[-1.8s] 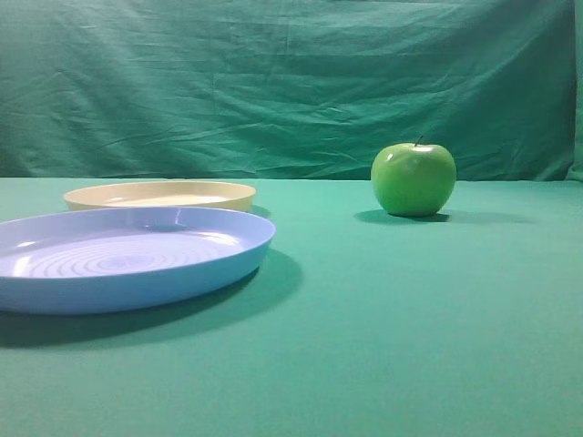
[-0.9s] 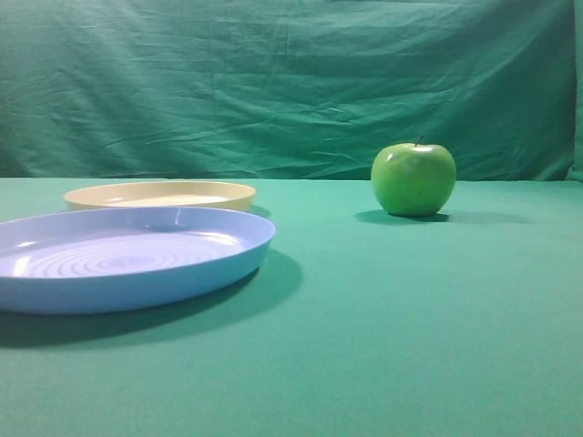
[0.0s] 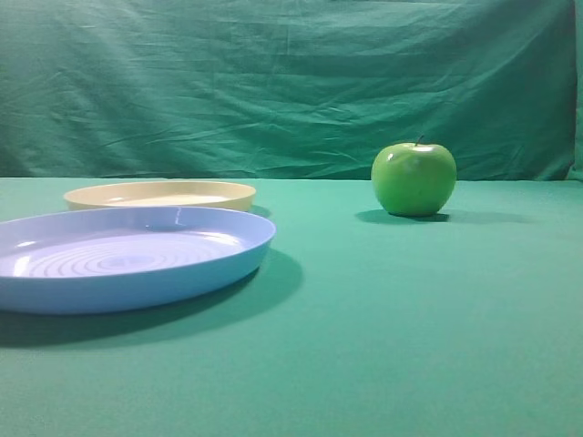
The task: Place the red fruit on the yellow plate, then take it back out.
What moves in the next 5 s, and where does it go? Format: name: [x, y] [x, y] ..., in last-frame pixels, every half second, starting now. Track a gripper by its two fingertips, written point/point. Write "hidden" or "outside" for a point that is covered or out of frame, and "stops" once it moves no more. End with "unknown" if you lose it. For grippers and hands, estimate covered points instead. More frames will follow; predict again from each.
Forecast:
red fruit: hidden hidden hidden hidden hidden hidden [581, 112] [414, 38] [265, 100] [181, 166] [167, 182]
black robot gripper: outside outside outside outside outside outside [572, 122]/[581, 117] [396, 45]/[429, 36] [247, 106]/[282, 97] [157, 173]/[205, 166] [143, 150]/[207, 147]

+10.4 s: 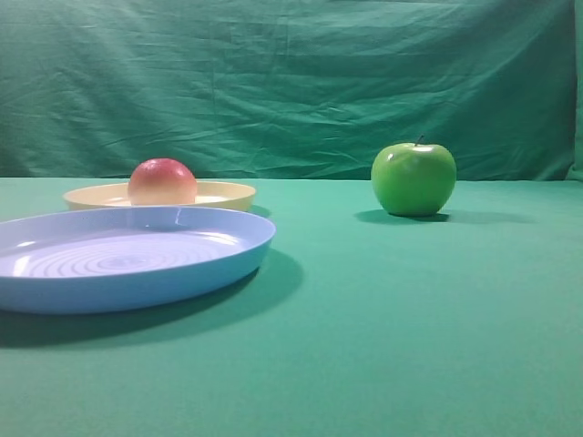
red fruit: [162, 184] [162, 184] [162, 184] [162, 184] [162, 184] [162, 184] [162, 184] [162, 184] [162, 184] [169, 183] [189, 113]
black robot gripper: outside outside outside outside outside outside [231, 66]/[247, 69] [194, 107]/[233, 108] [144, 161]/[214, 159] [148, 195]/[200, 186] [175, 129]/[211, 120]

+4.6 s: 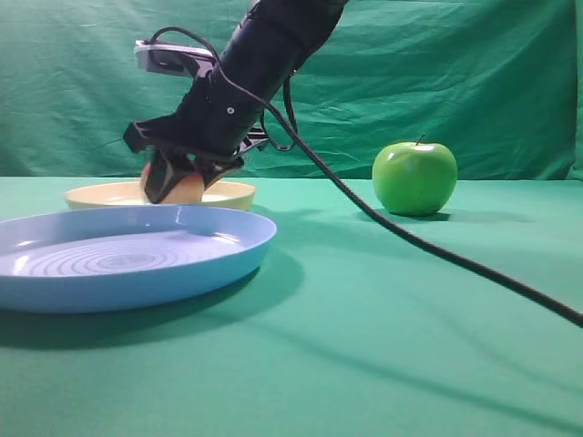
red fruit: [172, 182] [195, 86] hidden hidden [581, 66] [581, 181] [581, 231] stops
black robot gripper: [154, 202]/[197, 191] [183, 101]/[216, 92] outside outside outside [579, 244]/[581, 237] [559, 257]/[581, 248] [551, 70]/[581, 62] outside outside outside

